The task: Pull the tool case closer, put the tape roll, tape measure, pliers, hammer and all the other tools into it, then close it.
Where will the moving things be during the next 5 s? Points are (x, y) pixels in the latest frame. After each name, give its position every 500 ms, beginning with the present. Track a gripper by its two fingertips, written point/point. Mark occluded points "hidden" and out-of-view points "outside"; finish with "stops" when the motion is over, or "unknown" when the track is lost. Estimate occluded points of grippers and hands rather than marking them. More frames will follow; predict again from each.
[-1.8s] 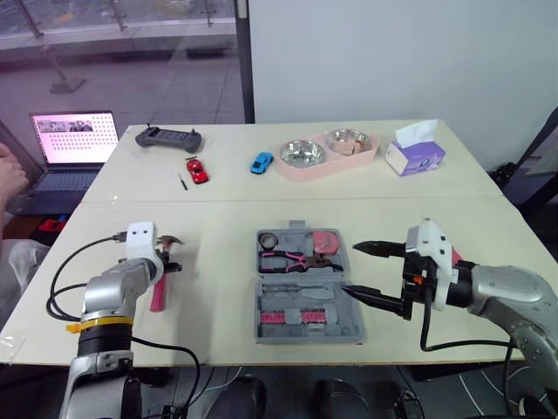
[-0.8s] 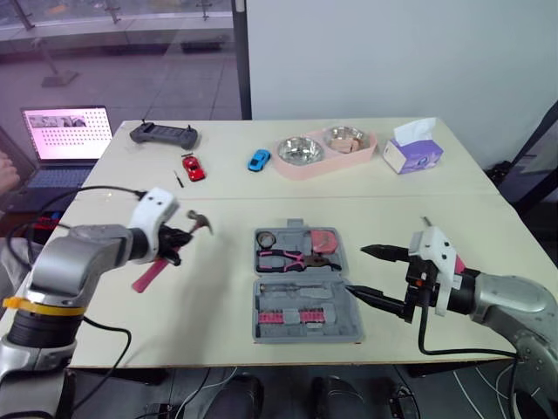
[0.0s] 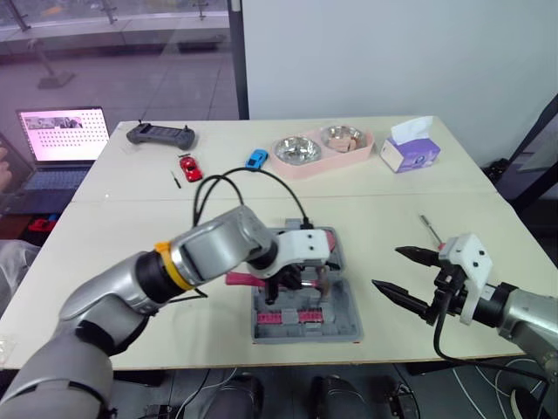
pink-handled hammer: (281, 281) (302, 295) (302, 295) (305, 295) (303, 296) stops
left gripper: (297, 280)/(297, 286) (317, 291)/(317, 298) (316, 292)/(316, 299) (319, 293)/(319, 300) (316, 293)/(316, 300) (312, 291)/(312, 298) (305, 282)/(305, 287) (299, 279)/(299, 284) (294, 287)/(294, 292) (290, 294)/(290, 300) (238, 295)/(244, 305)
right gripper: (394, 249)/(371, 280) (394, 254)/(372, 286) (394, 259)/(374, 294) (394, 263)/(373, 298) (395, 262)/(373, 298) (395, 262)/(373, 298) (393, 262)/(372, 297) (393, 262)/(372, 297) (396, 264)/(374, 298) (398, 265)/(375, 298) (426, 270)/(401, 299)

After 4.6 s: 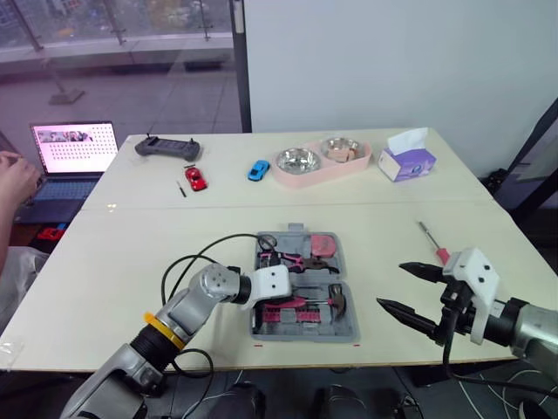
pink-handled screwdriver: (451, 254) (451, 254) (451, 254) (451, 254) (451, 254) (451, 254) (446, 251) (443, 247) (438, 250) (412, 273) (385, 297)
left gripper: (289, 296)/(289, 301) (226, 295)/(233, 306) (163, 294)/(178, 312) (100, 292)/(122, 317) (159, 288)/(178, 319) (217, 284)/(233, 321) (259, 264)/(276, 305) (270, 264)/(290, 310) (265, 264)/(284, 308) (251, 265)/(267, 309) (237, 267)/(249, 311)
right gripper: (398, 265)/(376, 299) (433, 271)/(407, 299) (468, 276)/(439, 300) (502, 281)/(471, 301) (485, 268)/(454, 283) (467, 255)/(437, 266) (460, 252)/(440, 251) (450, 251)/(435, 253) (445, 256)/(435, 259) (419, 282)/(408, 285) (392, 307)/(381, 311)

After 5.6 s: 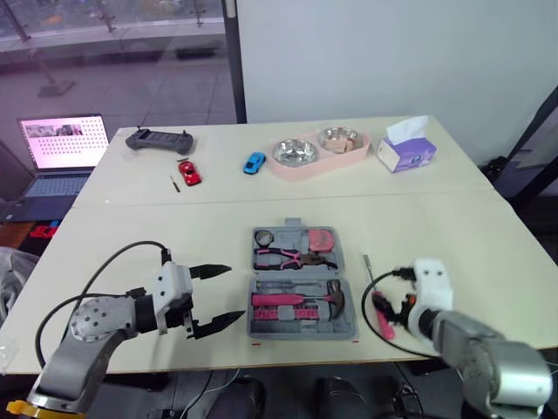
pink-handled hammer: (301, 299) (299, 299) (296, 299) (294, 299) stops
pink-handled screwdriver: (379, 301) (377, 299) (375, 297) (376, 296) (380, 294) (382, 279) (382, 275) (373, 284) (369, 283) stops
pink tape measure: (319, 239) (317, 238) (315, 237) stops
left gripper: (232, 268)/(246, 311) (223, 264)/(233, 308) (222, 263)/(231, 308) (223, 266)/(233, 312) (223, 266)/(233, 312) (228, 265)/(237, 310) (232, 268)/(240, 313) (230, 272)/(239, 318) (228, 270)/(235, 313) (228, 265)/(234, 309) (227, 263)/(233, 307)
right gripper: (402, 301)/(372, 295) (406, 260)/(371, 260) (388, 284)/(361, 278) (382, 289)/(365, 292) (384, 292)/(373, 294) (383, 275)/(372, 274) (383, 262)/(372, 265) (374, 264)/(362, 265) (380, 271)/(353, 274) (374, 277)/(354, 277) (369, 281)/(360, 284)

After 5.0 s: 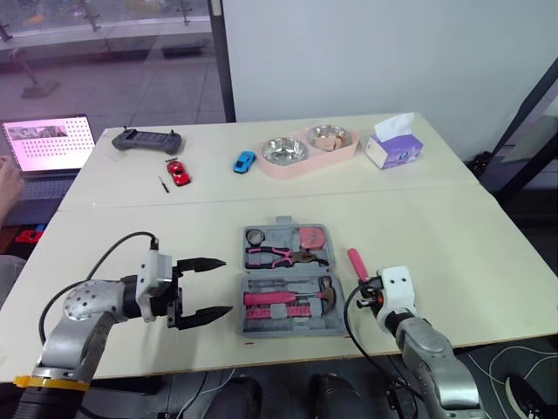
pink-handled screwdriver: (366, 284) (349, 254) (292, 324) (287, 325) stops
left gripper: (227, 263)/(233, 307) (220, 259)/(227, 303) (214, 285)/(214, 333) (202, 305)/(201, 358) (201, 307)/(200, 361) (201, 306)/(201, 359) (201, 304)/(201, 357) (201, 302)/(201, 354) (201, 303)/(201, 355) (200, 285)/(203, 334) (220, 264)/(223, 279)
right gripper: (369, 281)/(360, 284) (350, 250)/(344, 257) (298, 319)/(298, 327) (292, 321)/(292, 329) (289, 321)/(289, 329) (288, 322)/(288, 330) (286, 322)/(285, 329) (282, 321)/(280, 326) (281, 319)/(280, 324) (280, 295)/(278, 300) (333, 273)/(331, 277)

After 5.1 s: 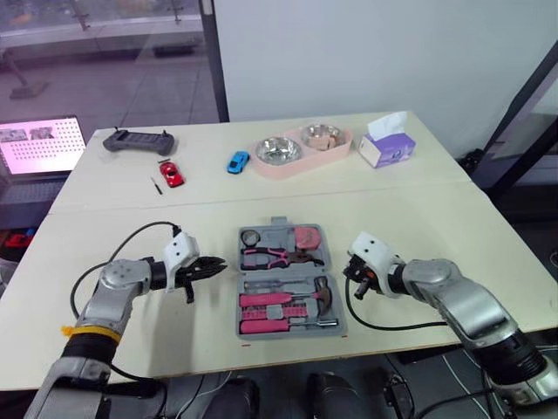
pink-handled hammer: (289, 299) (288, 305) (287, 312) (286, 318) (286, 318) (286, 318) (283, 318) (279, 318) stops
pink-handled screwdriver: (286, 325) (285, 333) (285, 342) (284, 348) (284, 348) (284, 348) (281, 348) (276, 348) stops
grey tool case: (289, 283) (288, 289) (286, 295) (284, 300) (284, 300) (284, 300) (281, 301) (276, 302) (275, 300) (274, 297) (277, 308)
black tape roll: (250, 237) (248, 243) (247, 249) (245, 253) (245, 253) (245, 253) (241, 254) (236, 256) (234, 252) (232, 249) hidden
pink tape measure: (307, 237) (306, 242) (305, 247) (304, 251) (304, 251) (304, 251) (300, 251) (295, 251) (295, 248) (295, 245) hidden
pink and black pliers: (281, 258) (279, 264) (278, 270) (277, 275) (277, 275) (277, 275) (273, 276) (269, 277) (267, 276) (266, 274) hidden
left gripper: (225, 260)/(228, 266) (230, 272)/(230, 277) (236, 283)/(233, 289) (240, 292)/(235, 298) (223, 299)/(222, 303) (245, 328)/(245, 332) (250, 331)/(250, 336) (248, 326)/(248, 332) (238, 322)/(238, 327) (229, 318)/(229, 322) (212, 306)/(212, 310)
right gripper: (347, 269)/(344, 273) (338, 274)/(336, 279) (329, 280)/(327, 284) (322, 285)/(320, 289) (348, 266)/(346, 270) (331, 257)/(330, 261) (308, 253)/(310, 258) (287, 249)/(292, 256) (290, 247)/(294, 253) (292, 245)/(297, 249) (301, 257)/(302, 272)

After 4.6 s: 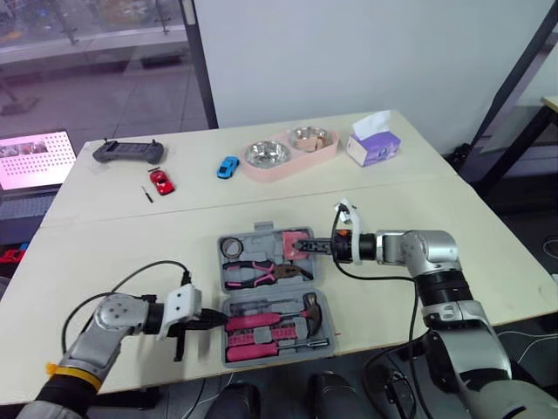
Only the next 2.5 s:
grey tool case: (274, 297) (278, 310) (282, 322) (286, 325) (287, 326) (290, 327)
left gripper: (228, 317)/(228, 321) (209, 303)/(209, 307) (191, 292)/(191, 296) (176, 292)/(176, 295) (173, 288)/(173, 292) (173, 285)/(173, 288)
right gripper: (293, 244)/(297, 249) (303, 260)/(303, 277) (325, 273)/(321, 302) (400, 273)/(389, 310) (423, 277)/(413, 318) (414, 283)/(407, 326)

